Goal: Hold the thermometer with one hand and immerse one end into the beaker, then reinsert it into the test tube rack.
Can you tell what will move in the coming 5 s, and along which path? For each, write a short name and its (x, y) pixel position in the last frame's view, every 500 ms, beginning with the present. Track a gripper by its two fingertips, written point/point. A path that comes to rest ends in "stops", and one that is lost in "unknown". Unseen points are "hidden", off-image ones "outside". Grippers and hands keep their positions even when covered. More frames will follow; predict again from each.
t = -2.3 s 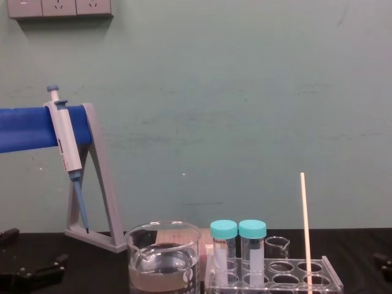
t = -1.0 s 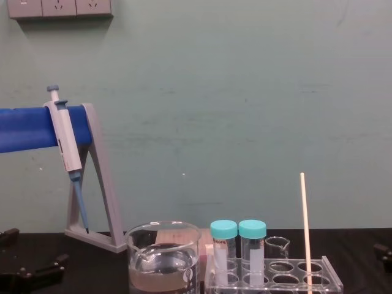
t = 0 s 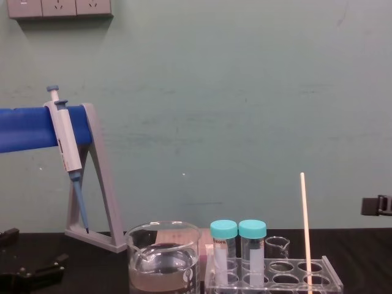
thin wooden rod (thermometer): (307, 249) (307, 249) (307, 249) (307, 249) (307, 249) (307, 249) (307, 249) (306, 248) (305, 239) (297, 204) (284, 151)
right gripper: (363, 206)/(391, 220) (330, 204)/(365, 219) (296, 204)/(332, 218) (273, 204)/(307, 217) (268, 206)/(301, 219) (273, 212)/(302, 223) (284, 212)/(298, 218) (290, 208)/(295, 209) (290, 199)/(292, 199) (282, 164)/(284, 164) (270, 112)/(273, 112)

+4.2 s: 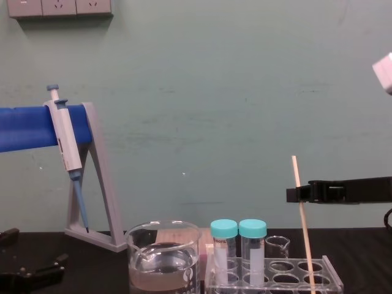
thin wooden rod (thermometer): (305, 235) (292, 182) (279, 130) (253, 107) (209, 129) (165, 151) (156, 180) (158, 193) (162, 201) stops
right gripper: (288, 195)/(291, 195) (277, 143)/(280, 144) (265, 91)/(268, 92) (241, 69)/(244, 70) (197, 93)/(201, 93) (153, 117)/(158, 115) (143, 145)/(148, 144) (145, 160)/(150, 158) (149, 168)/(154, 166) stops

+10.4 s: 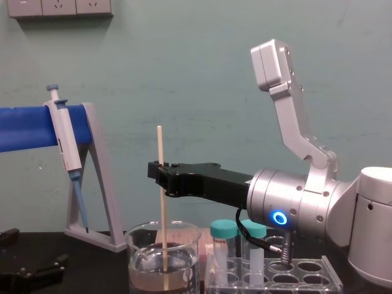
thin wooden rod (thermometer): (163, 204) (163, 204) (163, 204) (163, 204) (163, 204) (166, 181) (217, 102) (261, 89) (291, 127) (322, 165) (315, 180)
right gripper: (149, 170)/(154, 168) (149, 170)/(154, 168) (149, 170)/(154, 168) (149, 170)/(154, 168) (149, 170)/(154, 168) (152, 146)/(157, 145) (206, 64)/(210, 64) (250, 50)/(254, 50) (279, 89)/(284, 89) (309, 128)/(314, 127) (302, 144)/(308, 143)

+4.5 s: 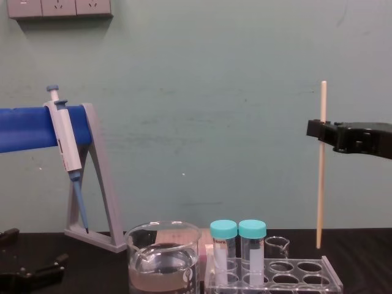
thin wooden rod (thermometer): (322, 165) (315, 180) (309, 195) (305, 209) (303, 222) (305, 229) stops
right gripper: (309, 128)/(314, 127) (302, 144)/(308, 143) (296, 161)/(301, 159) (292, 176)/(297, 174) (290, 190)/(296, 188) (288, 197)/(298, 195) (298, 197)/(313, 194) (325, 192)/(343, 190) (352, 186)/(374, 186) (360, 214)/(391, 208) (354, 228)/(391, 221)

